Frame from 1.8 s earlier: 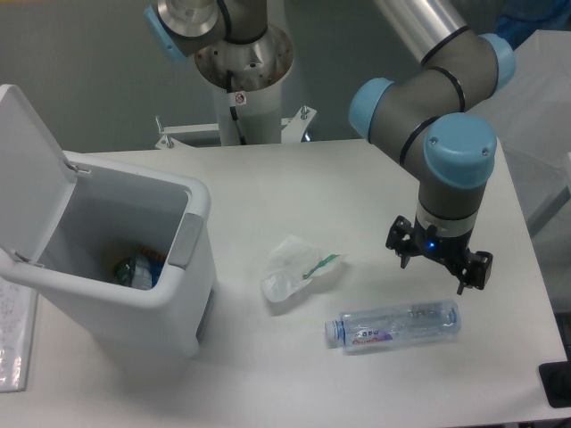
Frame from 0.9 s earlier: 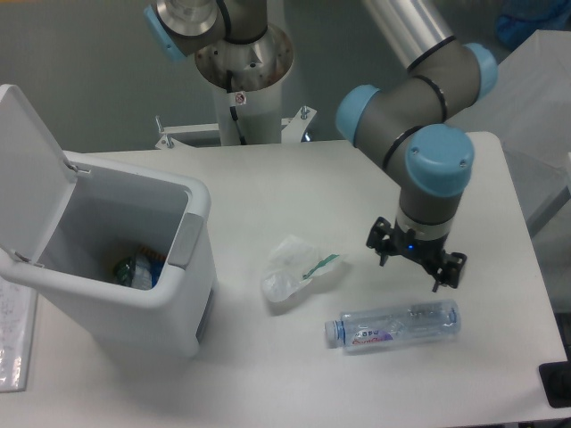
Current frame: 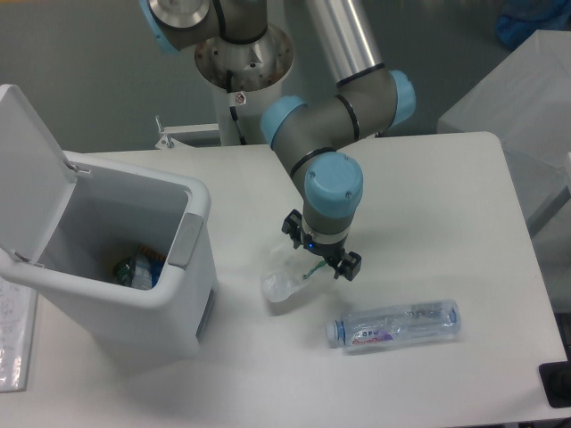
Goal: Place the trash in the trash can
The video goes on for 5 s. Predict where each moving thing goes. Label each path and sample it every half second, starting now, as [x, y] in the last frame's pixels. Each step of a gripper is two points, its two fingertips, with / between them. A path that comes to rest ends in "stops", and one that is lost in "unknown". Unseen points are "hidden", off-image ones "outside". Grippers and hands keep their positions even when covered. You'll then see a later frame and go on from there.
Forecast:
crumpled white plastic wrapper: [297, 270] [291, 280] [295, 275] [294, 281] [269, 284] [197, 260] [130, 241] [138, 261] [145, 270] stops
gripper: [335, 273]/[298, 245] [314, 265]/[311, 263] [318, 262]/[318, 262] [324, 268]/[324, 268] [308, 281]/[308, 281] [217, 250]/[217, 250] [150, 227]/[125, 212] [176, 231]/[114, 194] [312, 279]/[246, 252] [384, 320]/[323, 297] [393, 326]/[343, 295]

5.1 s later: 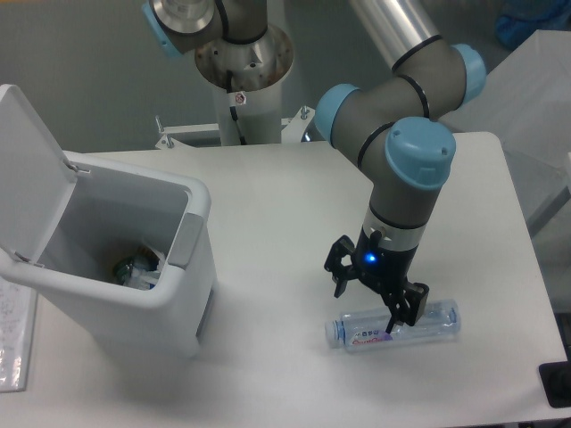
clear plastic bottle: [395, 325] [395, 325] [395, 325] [395, 325] [396, 325] [401, 320] [409, 321] [389, 341] [313, 323] [217, 256] [135, 204]
gripper: [389, 327]/[342, 295] [393, 325]/[353, 289] [382, 331]/[347, 293] [378, 343]/[346, 305] [372, 348]/[342, 309] [367, 349]/[349, 327] [380, 357]/[361, 338] [386, 375]/[358, 360] [337, 357]/[299, 336] [235, 278]/[196, 245] [125, 184]/[89, 146]

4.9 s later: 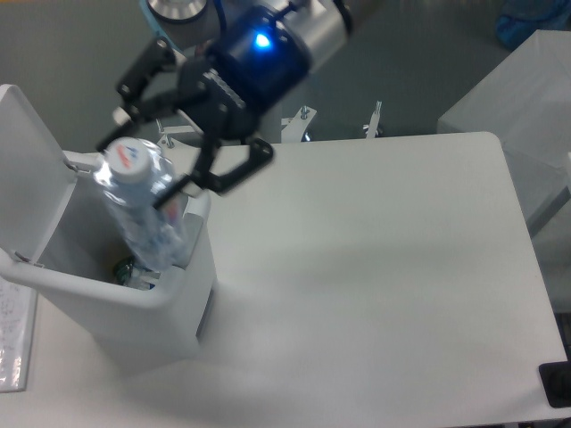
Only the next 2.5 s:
clear plastic bottle: [142, 204] [109, 205] [125, 235] [147, 252] [153, 247] [153, 247]
gripper: [146, 201]/[109, 163] [93, 197]/[60, 158] [120, 234]/[87, 189] [143, 247]/[100, 192] [318, 279]/[261, 234] [426, 311]/[363, 287]

